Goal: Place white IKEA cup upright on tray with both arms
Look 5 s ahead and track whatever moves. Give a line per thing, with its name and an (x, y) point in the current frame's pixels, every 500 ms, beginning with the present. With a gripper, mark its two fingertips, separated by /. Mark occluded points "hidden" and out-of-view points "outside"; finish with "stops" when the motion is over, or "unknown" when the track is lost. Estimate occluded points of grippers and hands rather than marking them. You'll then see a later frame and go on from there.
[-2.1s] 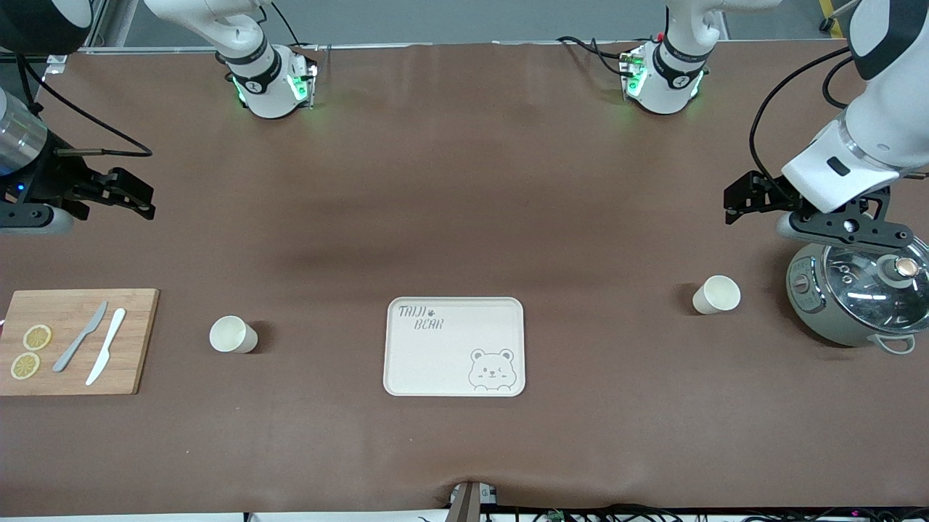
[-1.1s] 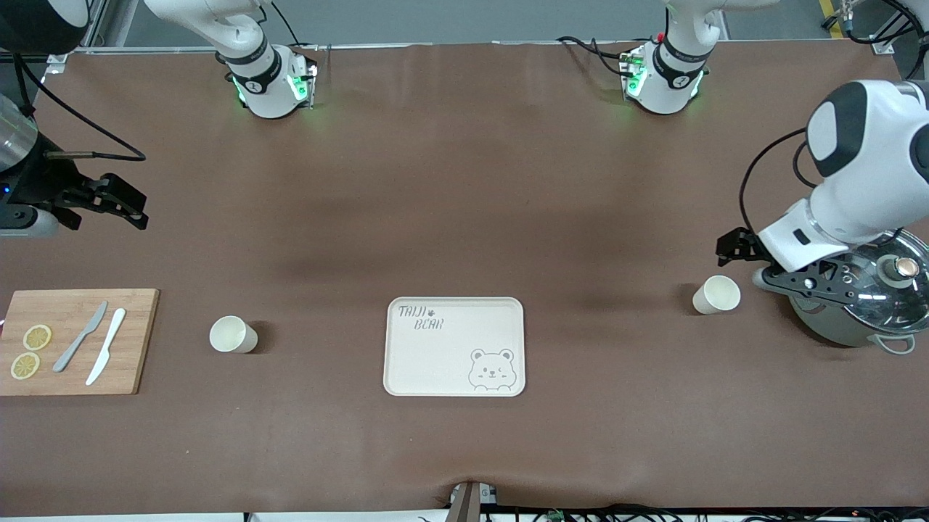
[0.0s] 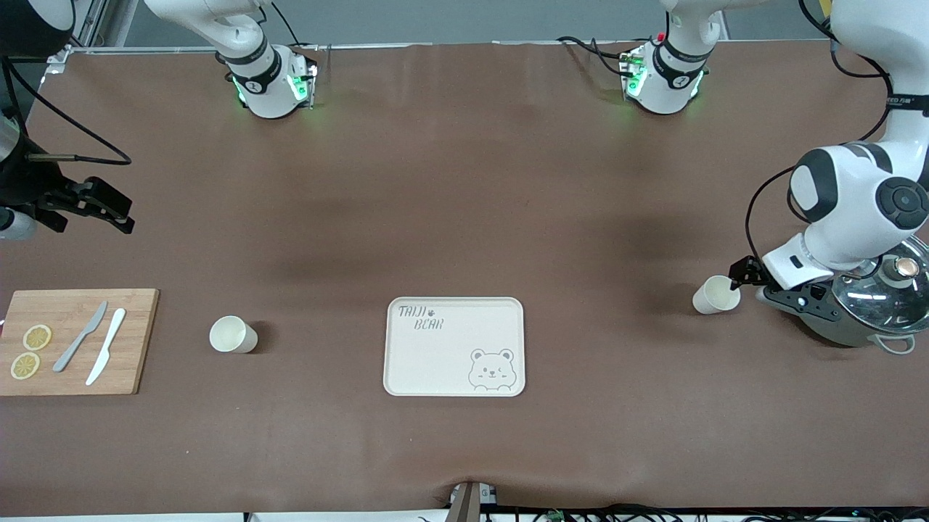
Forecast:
white cup: (716, 294) (716, 294) (716, 294) (716, 294) (716, 294) (722, 293) (719, 299) (672, 293) (626, 291) (582, 293) (538, 295)
robot's left gripper: (734, 287)/(777, 303) (722, 296)/(763, 311) (716, 295)/(756, 309) (715, 293)/(754, 307) (721, 295)/(749, 305) (733, 301)/(736, 302) (746, 308)/(750, 309) (692, 303)/(696, 304) (626, 293)/(630, 293) (573, 292)/(577, 293) (533, 298)/(537, 299)
robot's right gripper: (68, 227)/(129, 228) (67, 231)/(128, 233) (80, 262)/(136, 264) (44, 279)/(91, 281) (102, 316)/(144, 320) (140, 331)/(180, 336) (161, 332)/(201, 336) (187, 337)/(225, 341) (192, 333)/(229, 337) stops

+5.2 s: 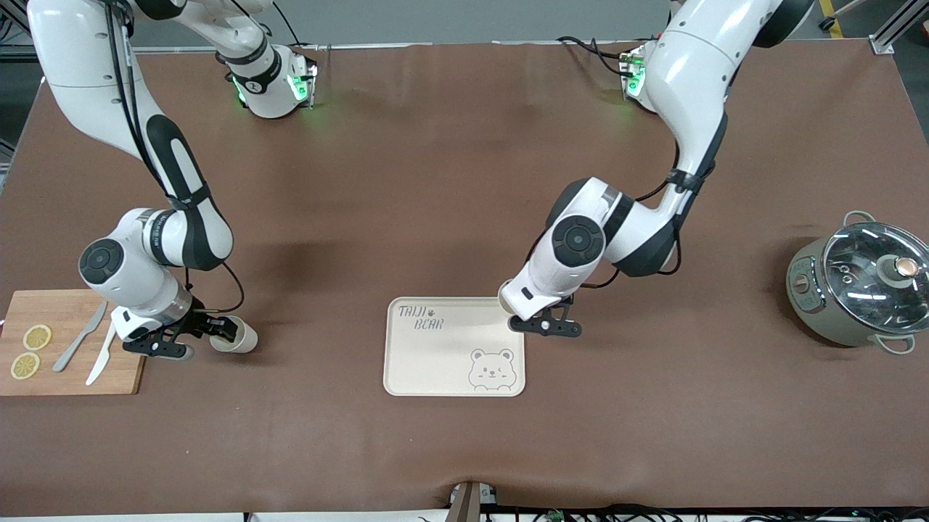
white cup: (520, 296) hidden hidden hidden hidden hidden hidden hidden (495, 323) stops
white cup: (232, 335) (228, 336) (222, 338) (276, 342) (339, 346) (387, 349) (399, 350) stops
robot's left gripper: (528, 303)/(532, 304) (521, 314)/(525, 315) (512, 325)/(516, 325) (512, 328)/(516, 328) (509, 327)/(513, 327) (502, 325)/(516, 326) (490, 325)/(530, 326) (531, 336)/(576, 329) (666, 352)/(720, 349) (775, 312)/(836, 317) (759, 264)/(818, 271)
robot's right gripper: (201, 335)/(231, 338) (216, 338)/(219, 339) (207, 338)/(209, 338) (242, 341)/(243, 342) (342, 340)/(343, 341) (382, 341)/(383, 342) (393, 347)/(395, 348) (395, 348)/(396, 349) (387, 345)/(402, 354) (342, 318)/(380, 339) (118, 262)/(171, 275)

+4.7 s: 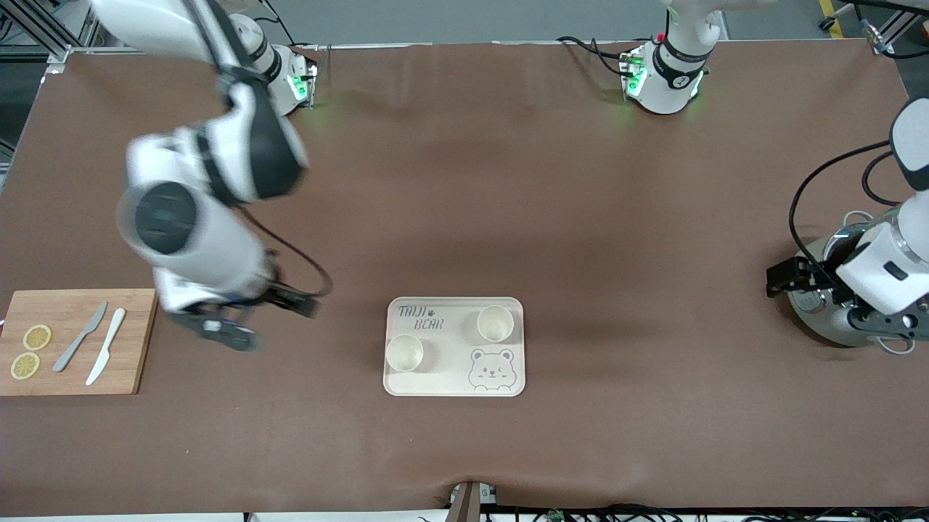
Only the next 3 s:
robot's left gripper: (771, 294)/(832, 300) (744, 236)/(803, 245) (721, 218)/(779, 229) (722, 218)/(779, 229) stops
robot's right gripper: (262, 290)/(308, 310) (34, 249)/(88, 256) (37, 261)/(87, 267) (49, 262)/(96, 268) (85, 265)/(126, 272) (105, 219)/(155, 224) (87, 153)/(144, 156)

